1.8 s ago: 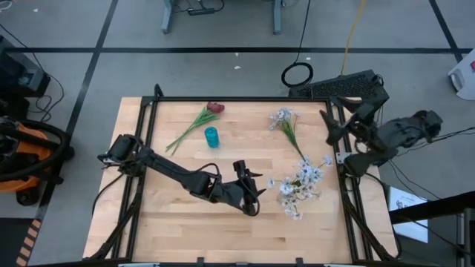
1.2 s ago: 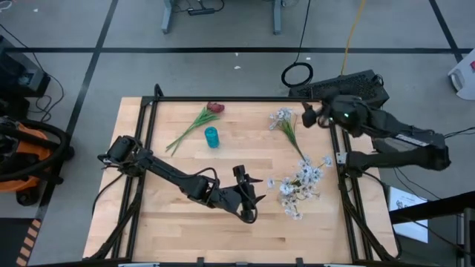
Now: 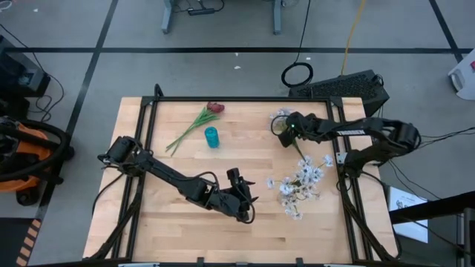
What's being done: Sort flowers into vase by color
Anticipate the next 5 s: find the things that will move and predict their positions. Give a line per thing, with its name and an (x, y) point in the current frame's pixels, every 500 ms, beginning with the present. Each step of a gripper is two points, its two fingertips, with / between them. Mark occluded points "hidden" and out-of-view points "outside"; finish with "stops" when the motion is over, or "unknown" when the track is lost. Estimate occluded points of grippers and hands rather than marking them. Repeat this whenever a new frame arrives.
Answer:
white flower bunch with green stem: (287, 129) (287, 129) (287, 129) (288, 128) (294, 118) (301, 108) (297, 111) (286, 112) (275, 111) (267, 113) (266, 113)
robot's left gripper: (255, 183)/(258, 197) (255, 183)/(258, 197) (255, 184)/(258, 198) (255, 184)/(258, 198) (256, 180)/(259, 194) (259, 152)/(263, 167) (267, 122)/(269, 137) (268, 115)/(269, 131) (267, 107)/(269, 122) (273, 112)/(273, 127) (275, 119)/(275, 127)
robot's right gripper: (283, 132)/(295, 124) (283, 135)/(295, 127) (286, 133)/(291, 131) (287, 128)/(287, 128) (289, 116)/(289, 116) (295, 115)/(295, 115) (288, 119)/(288, 119) (278, 122)/(278, 121) (270, 121)/(270, 121) (265, 123)/(265, 122) (265, 123)/(265, 122)

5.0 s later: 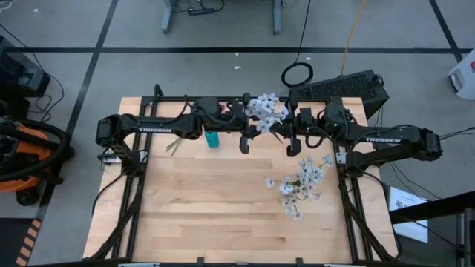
white flower bunch with green stem: (266, 113) (266, 114) (262, 113) (258, 112) (259, 117) (258, 123) (255, 142) (252, 160) (251, 165) (249, 171) (255, 169)
robot's left gripper: (275, 119)/(275, 127) (275, 122)/(275, 124) (274, 122)/(274, 124) (269, 118)/(269, 119) (269, 124)/(269, 126) (266, 131)/(266, 132) (265, 153)/(265, 154) (261, 168)/(261, 170) (261, 174)/(260, 176) (260, 180)/(260, 181) (262, 175)/(262, 176)
robot's right gripper: (265, 123)/(265, 122) (265, 123)/(265, 123) (268, 128)/(269, 116) (283, 125)/(285, 109) (297, 126)/(301, 111) (303, 133)/(307, 118) (315, 133)/(322, 121) (312, 149)/(316, 138) (313, 153)/(316, 142) (312, 153)/(313, 142) (306, 142)/(307, 133)

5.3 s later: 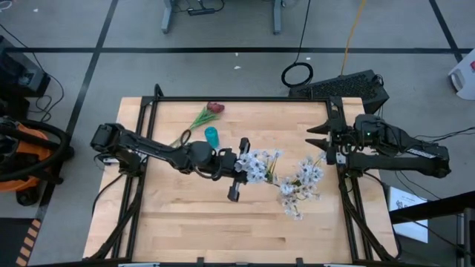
white flower bunch with green stem: (258, 168) (264, 168) (267, 168) (269, 168) stops
robot's left gripper: (269, 173)/(269, 175) (274, 174)/(274, 175) (276, 172)/(276, 174) (279, 174)/(278, 175) (279, 175)/(279, 176) (280, 176)/(280, 177) (280, 176)/(280, 177) (280, 176)/(280, 177) (280, 174)/(280, 175) stops
robot's right gripper: (304, 140)/(305, 132) (304, 141)/(306, 132) (304, 141)/(305, 132) (304, 141)/(306, 133) (304, 141)/(306, 133) (304, 141)/(305, 133) (307, 140)/(313, 129) (324, 126)/(329, 112) (336, 158)/(331, 142) (336, 170)/(331, 157) (317, 179)/(312, 167)

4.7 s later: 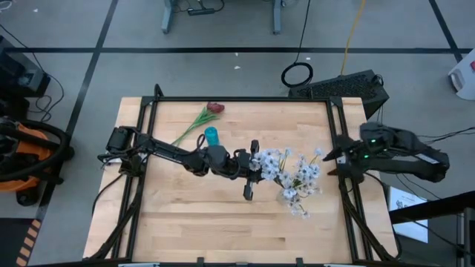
white flower bunch with green stem: (272, 167) (272, 167) (272, 167) (272, 167) (272, 168) (272, 168) (272, 170) (272, 170) (273, 172) (273, 175) (273, 177)
white blossom branches with clear vase: (299, 185) (299, 184) (299, 184) (297, 184) (292, 184) (291, 182) (288, 182) stops
robot's right gripper: (327, 174)/(323, 162) (313, 182)/(308, 170) (301, 193)/(296, 180) (292, 198)/(287, 184) (287, 201)/(283, 186) (285, 202)/(281, 183) (281, 201)/(278, 181) (275, 201)/(272, 181) (277, 202)/(274, 182) (286, 197)/(283, 177) (290, 196)/(287, 178)

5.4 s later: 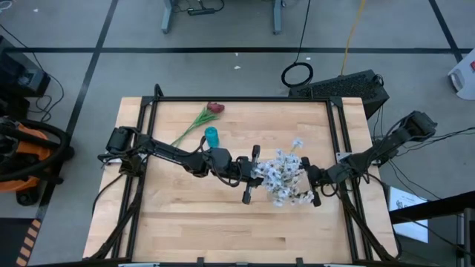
robot's right gripper: (291, 196)/(286, 177) (284, 197)/(280, 177) (279, 200)/(276, 180) (272, 204)/(269, 183) (271, 201)/(269, 185) stops

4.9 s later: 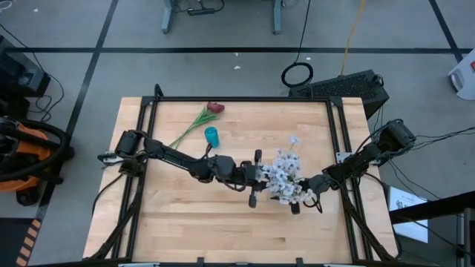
robot's left gripper: (283, 181)/(282, 184) (282, 185)/(282, 189) (278, 179)/(277, 193) (264, 176)/(264, 191) (265, 181)/(267, 195) (273, 181)/(275, 190) (274, 187)/(275, 188) (274, 188)/(274, 188) (273, 188)/(273, 193) (273, 181)/(274, 190) (274, 186)/(274, 187)

